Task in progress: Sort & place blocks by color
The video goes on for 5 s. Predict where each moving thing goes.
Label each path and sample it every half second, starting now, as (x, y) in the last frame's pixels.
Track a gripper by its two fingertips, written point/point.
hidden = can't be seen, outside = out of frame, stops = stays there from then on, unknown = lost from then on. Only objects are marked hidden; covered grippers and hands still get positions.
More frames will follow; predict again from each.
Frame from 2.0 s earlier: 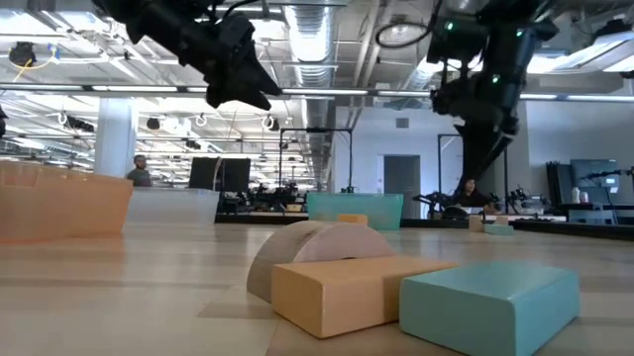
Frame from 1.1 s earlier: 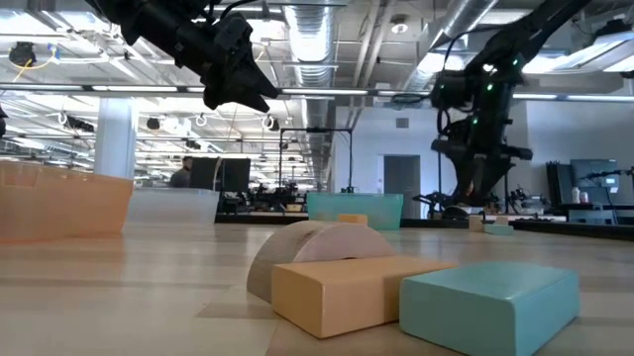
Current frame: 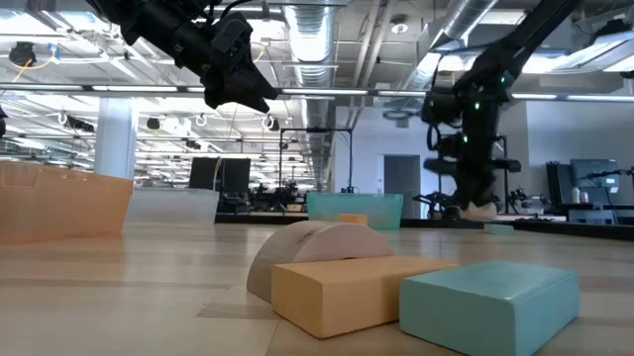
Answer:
small wooden arch block: (477, 212) (406, 146) (339, 97) (321, 102) (319, 112) (317, 116) (319, 119) (322, 122) (310, 123) (251, 132) (200, 140)
robot's left gripper: (267, 108)/(274, 97) (275, 112)/(281, 90) (303, 116)/(302, 81) (322, 111)/(319, 72) (320, 134)/(321, 95) (321, 139)/(325, 103) (329, 133)/(333, 96) (331, 131)/(334, 112) (332, 127)/(334, 113) (294, 134)/(298, 124) (190, 147)/(197, 147)
robot's right gripper: (463, 209)/(465, 209) (387, 128)/(388, 130) (337, 69)/(335, 72) (327, 100)/(325, 101) (324, 106)/(323, 105) (325, 118)/(323, 116) (325, 121)/(323, 118) (328, 125)/(326, 123) (331, 123)/(326, 115) (394, 79)/(381, 79) (390, 96)/(382, 94)

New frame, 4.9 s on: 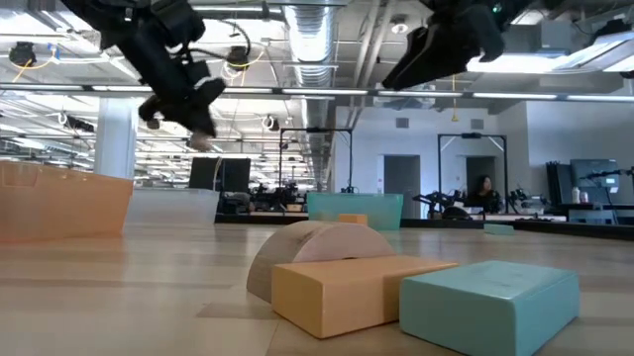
teal rectangular block: (490, 306) (490, 306) (490, 306) (490, 306) (490, 306) (490, 306) (490, 306) (495, 306) (503, 307) (511, 309) (442, 239)
robot's left gripper: (204, 138)/(211, 137) (169, 164)/(179, 167) (184, 157)/(198, 157) (256, 118)/(264, 109) (270, 69)/(262, 55) (263, 47)/(243, 25) (253, 44)/(229, 17) (234, 28)/outside (227, 30)/outside (227, 39)/(190, 4) (220, 63)/(193, 21)
robot's right gripper: (392, 88)/(383, 87) (388, 101)/(381, 100) (388, 100)/(381, 100) (384, 93)/(382, 100) (409, 76)/(401, 96) (388, 49)/(355, 84) (351, 8)/(304, 65) (560, 96)/(443, 150) (595, 222)/(461, 234) outside/(474, 307) (574, 192)/(513, 203)

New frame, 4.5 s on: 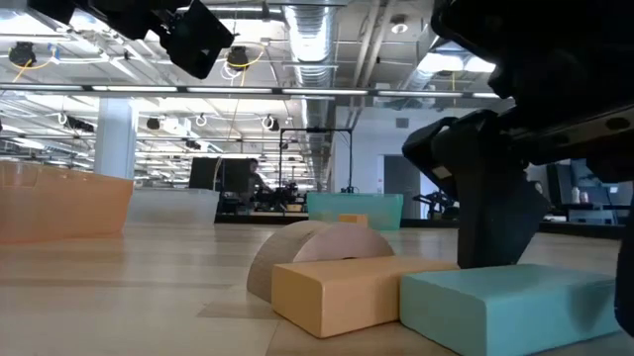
teal rectangular block: (511, 309) (442, 239) (372, 169) (302, 99) (292, 98) (282, 97) (219, 108) (77, 139) hidden hidden hidden
orange rectangular block: (361, 293) (356, 290) (352, 287) stops
robot's left gripper: (227, 39)/(190, 4) (220, 63)/(193, 21) (255, 39)/outside (273, 101)/(281, 55) (279, 107)/(287, 65) (282, 97)/(284, 88) (235, 124)/(236, 122) (64, 142)/(65, 141) (57, 153)/(56, 153) (201, 105)/(197, 97) (231, 78)/(226, 64)
robot's right gripper: outside/(474, 307) (574, 192)/(513, 203) (348, 91)/(341, 86) (319, 105)/(317, 97) (305, 103)/(306, 96) (297, 94)/(298, 87) (307, 100)/(308, 98) (332, 130)/(331, 128) (323, 132)/(323, 127) (352, 161)/(352, 155) (533, 150)/(533, 168)

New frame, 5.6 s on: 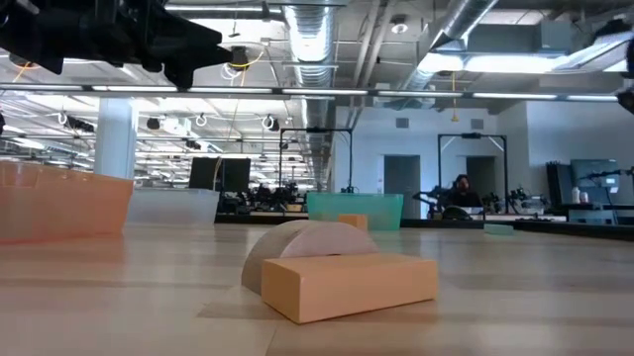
wooden rectangular block: hidden hidden hidden (440, 160) (335, 72) (325, 66) (308, 72) (291, 78) (244, 105) (190, 141) hidden
robot's left gripper: (232, 56)/(222, 41) (231, 64)/(221, 47) (232, 83)/(228, 66) (232, 82)/(225, 63) (242, 101)/(238, 72) (266, 88)/(261, 74) (286, 98)/(283, 84) (287, 96)/(285, 88) (260, 112)/(263, 109) (176, 169)/(183, 170) (170, 176)/(185, 180)
robot's right gripper: outside outside outside (397, 141)/(397, 148) (322, 54)/(321, 58) (315, 51)/(313, 60) (278, 61)/(278, 70) (276, 63)/(276, 72) (297, 67)/(298, 82) (316, 101)/(319, 113) (324, 124)/(331, 134)

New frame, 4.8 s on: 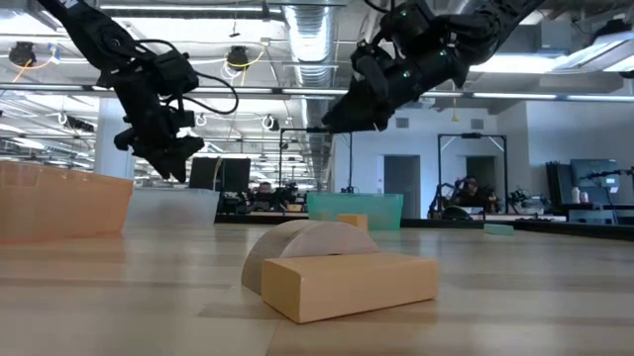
small orange block: (353, 226) (353, 226) (355, 226) (357, 226) (359, 226) (350, 162) (365, 183) (371, 212) (371, 218) stops
robot's left gripper: (169, 177)/(182, 181) (188, 175)/(201, 177) (245, 143)/(246, 133) (251, 137)/(249, 123) (251, 139)/(249, 126) (250, 139)/(248, 127) (247, 145)/(246, 132) stops
robot's right gripper: (322, 121)/(328, 131) (333, 139)/(340, 150) (351, 160)/(366, 166) (339, 206)/(355, 206) (339, 237)/(355, 235) (332, 162)/(339, 163) (350, 184)/(357, 185) (365, 204)/(376, 205) (363, 194)/(378, 196) (431, 178)/(449, 181) (396, 99)/(388, 128)

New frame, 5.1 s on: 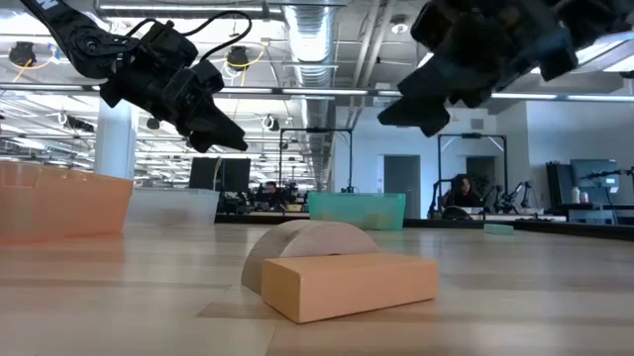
rounded wooden arch block: (313, 257) (313, 257) (313, 257) (301, 255) (334, 175) (344, 154) (347, 182) (344, 205) (344, 217) stops
orange rectangular block: (348, 285) (348, 285) (348, 285) (323, 281) stops
robot's right gripper: (398, 88)/(379, 119) (342, 101)/(303, 144) (325, 229)/(285, 248) (305, 254)/(287, 259) (329, 168)/(321, 171) (336, 153)/(341, 153) (333, 185)/(339, 185) (334, 189)/(346, 190) (389, 170)/(405, 174) (467, 211)/(497, 212) (490, 234)/(522, 234)

